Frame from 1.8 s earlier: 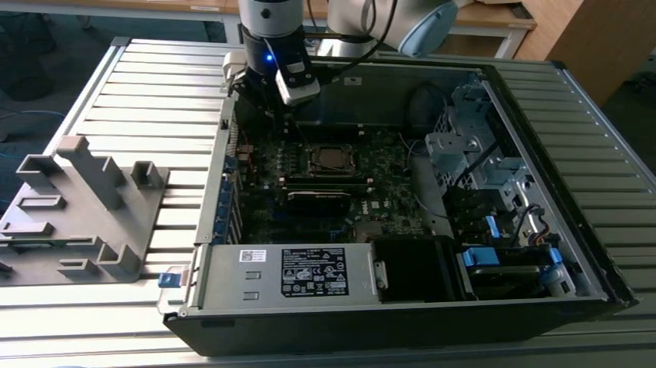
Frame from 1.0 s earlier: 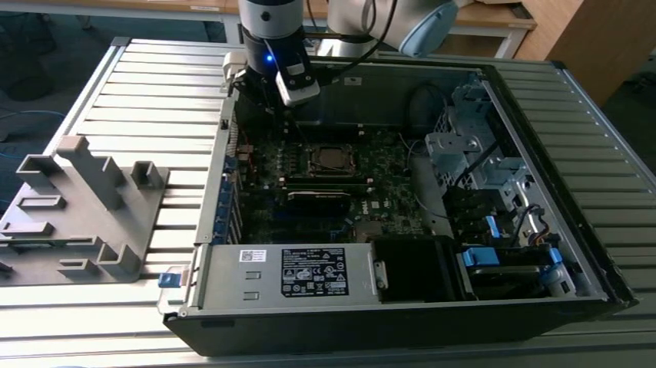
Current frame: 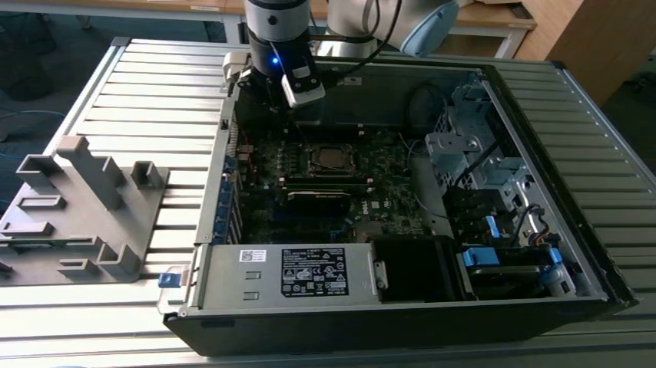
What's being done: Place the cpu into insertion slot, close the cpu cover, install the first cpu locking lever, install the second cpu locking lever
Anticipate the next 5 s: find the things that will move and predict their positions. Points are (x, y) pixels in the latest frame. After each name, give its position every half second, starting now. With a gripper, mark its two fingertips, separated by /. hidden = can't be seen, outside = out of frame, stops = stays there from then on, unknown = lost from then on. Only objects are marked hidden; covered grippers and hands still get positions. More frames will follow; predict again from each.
metal CPU locking lever: (301, 133) (302, 133) (302, 132) (303, 132) (305, 131) (309, 130) (317, 132) (327, 136) stops
gripper: (284, 123)/(284, 123) (285, 124)/(285, 124) (286, 121)/(285, 121) (289, 121)/(288, 121) (296, 121)/(296, 121) (304, 121)/(304, 121) (308, 121)/(308, 121) (308, 121)/(308, 121) (313, 122)/(312, 122) stops

